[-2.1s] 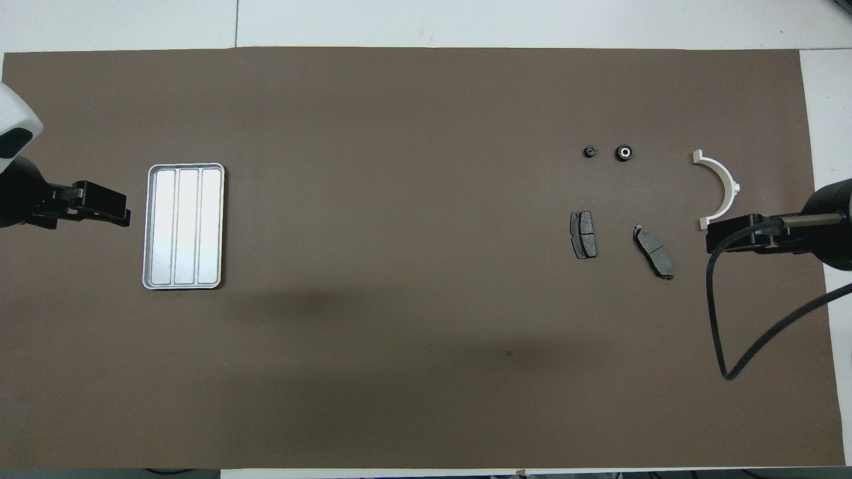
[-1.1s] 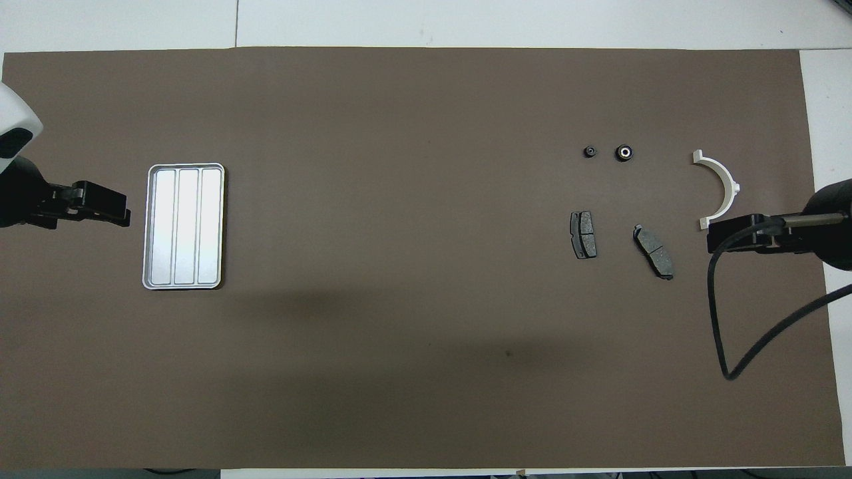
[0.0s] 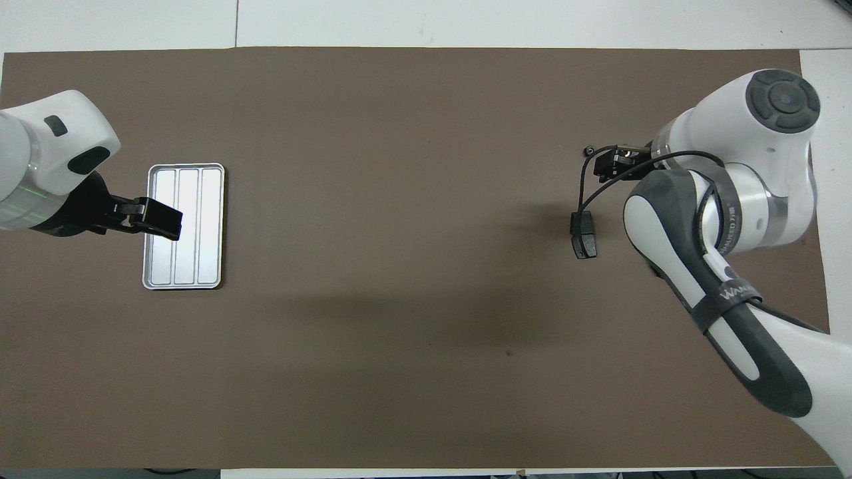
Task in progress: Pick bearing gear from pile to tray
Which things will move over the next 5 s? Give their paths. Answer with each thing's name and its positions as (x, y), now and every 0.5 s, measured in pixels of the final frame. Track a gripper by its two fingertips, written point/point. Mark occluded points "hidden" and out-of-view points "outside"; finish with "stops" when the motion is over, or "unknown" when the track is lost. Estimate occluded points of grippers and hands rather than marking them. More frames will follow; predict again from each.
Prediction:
robot's left gripper: (173, 230)/(104, 225) (149, 227)/(82, 216) (147, 218)/(79, 207) (123, 204)/(54, 196) (112, 201)/(42, 199) (115, 195)/(44, 193) (110, 183)/(39, 184) (109, 182)/(39, 184) (117, 183)/(46, 185) (125, 189)/(55, 190) (131, 204)/(64, 206)
robot's right gripper: (654, 187)/(604, 177) (642, 176)/(593, 166) (617, 165)/(573, 155) (613, 153)/(569, 142) (613, 158)/(570, 145) (602, 157)/(573, 148) (590, 153)/(580, 150) (596, 161)/(585, 158) (579, 174)/(565, 171) (413, 230)/(401, 221) (396, 240)/(386, 232)

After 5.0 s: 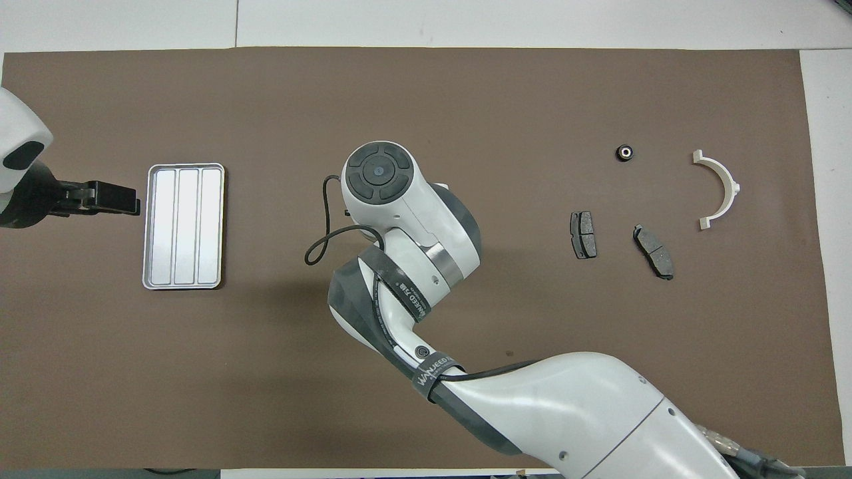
robot's left gripper: (131, 205)/(64, 207) (131, 203)/(63, 205) (146, 203)/(81, 206) (217, 180)/(157, 192) (322, 168)/(270, 182) (394, 170)/(348, 184) (415, 186)/(370, 200) (412, 213)/(368, 226) (427, 222)/(383, 234) (426, 227)/(383, 238) (425, 231)/(381, 242)
robot's right gripper: (395, 240)/(386, 232) (409, 237)/(401, 230) (420, 245)/(400, 226) (496, 196)/(451, 165) (653, 143)/(596, 133) (681, 151)/(630, 142) (670, 147)/(622, 139) (648, 156)/(604, 145) (648, 155)/(605, 143) (642, 158)/(605, 148) (635, 154)/(619, 149)

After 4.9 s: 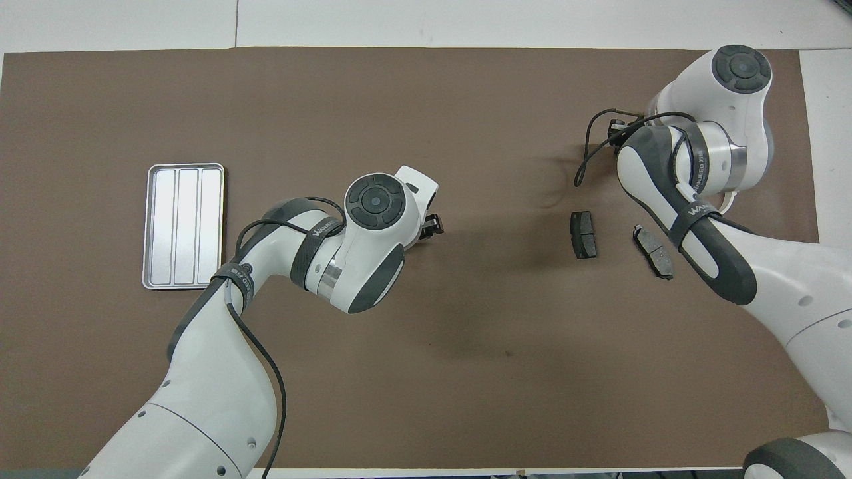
small black bearing gear: hidden hidden hidden hidden (204, 156) (106, 193) (160, 225) (179, 238) (193, 248) stops
robot's left gripper: (425, 231)/(381, 242) (422, 233)/(387, 242) (411, 236)/(401, 239) (381, 208)/(371, 210) (157, 164)/(144, 167) (110, 201)/(97, 202) (156, 231)/(145, 233) (172, 241)/(162, 243) (192, 252)/(181, 253) (195, 257)/(185, 259) (203, 257)/(177, 261)
robot's right gripper: (635, 154)/(618, 149) (637, 158)/(621, 153) (659, 151)/(639, 148) (627, 176)/(604, 169) (602, 188)/(580, 178) (501, 214)/(483, 200) (419, 235)/(405, 222) (407, 236)/(394, 225) (412, 235)/(394, 218) (435, 221)/(403, 186) (487, 187)/(454, 151)

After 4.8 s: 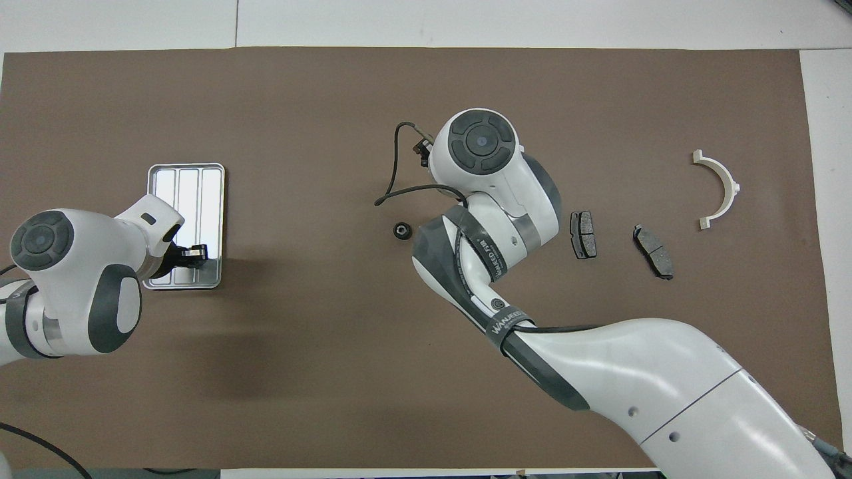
robot's left gripper: (196, 257)/(186, 259) (194, 220)/(146, 227) (325, 177)/(278, 184) (397, 180)/(353, 186) (406, 202)/(363, 208) (409, 215)/(368, 221) (415, 224)/(374, 231) (428, 231)/(386, 238) stops
robot's right gripper: (463, 198)/(431, 162) (523, 173)/(487, 139) (595, 157)/(547, 138) (655, 166)/(599, 159) (737, 190)/(669, 199) (792, 239)/(714, 249) (786, 241)/(709, 246) (784, 225)/(707, 229) (768, 227)/(694, 227) (771, 226)/(697, 226) (778, 222)/(702, 223)

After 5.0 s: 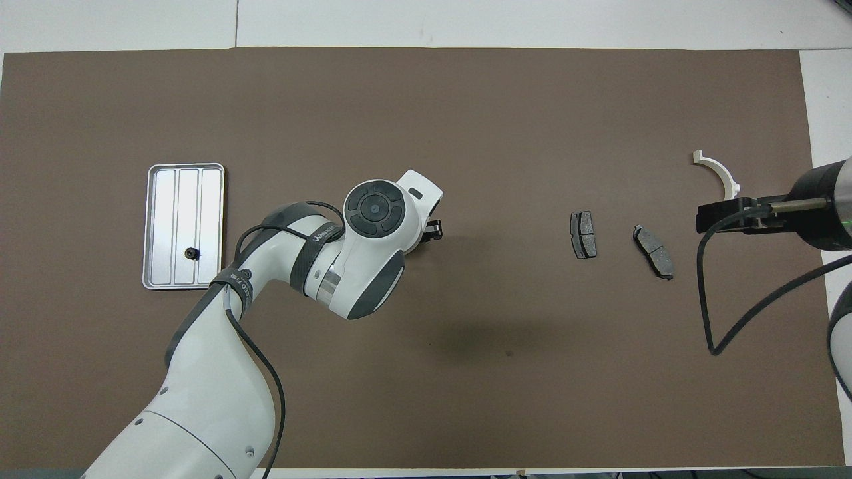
larger black bearing gear: hidden hidden hidden hidden (226, 153) (174, 162) (162, 181) (191, 200) (197, 206) stops
robot's left gripper: (423, 234)/(387, 240) (419, 233)/(391, 237) (410, 232)/(395, 234) (405, 223)/(389, 225) (310, 175)/(292, 177) (146, 170)/(126, 172) (164, 189)/(146, 191) (196, 204)/(180, 206) (200, 209)/(184, 211) (206, 207)/(173, 209) (171, 163)/(122, 167)

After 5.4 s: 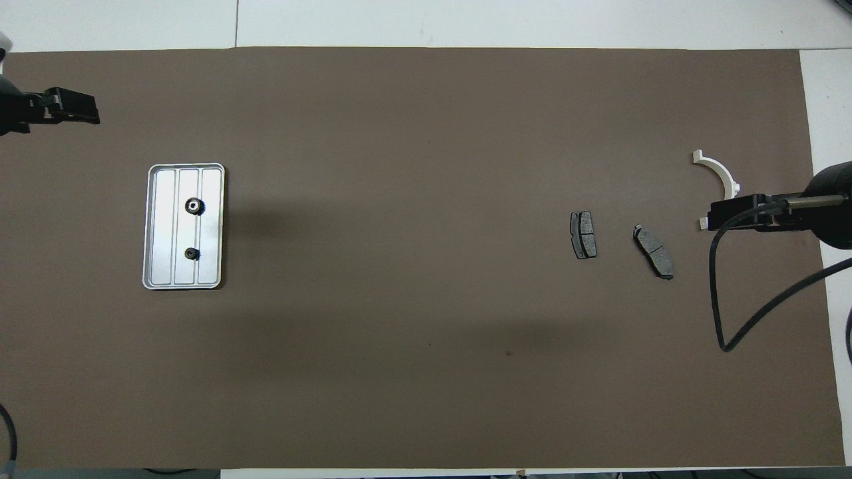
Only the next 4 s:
robot's left gripper: (86, 114)/(19, 123) (33, 170)/outside (150, 227)/(81, 228) (173, 219)/(105, 217) (159, 213)/(93, 215) (151, 205)/(84, 213) (123, 208)/(56, 212) (97, 195)/(25, 199) (110, 198)/(39, 201)

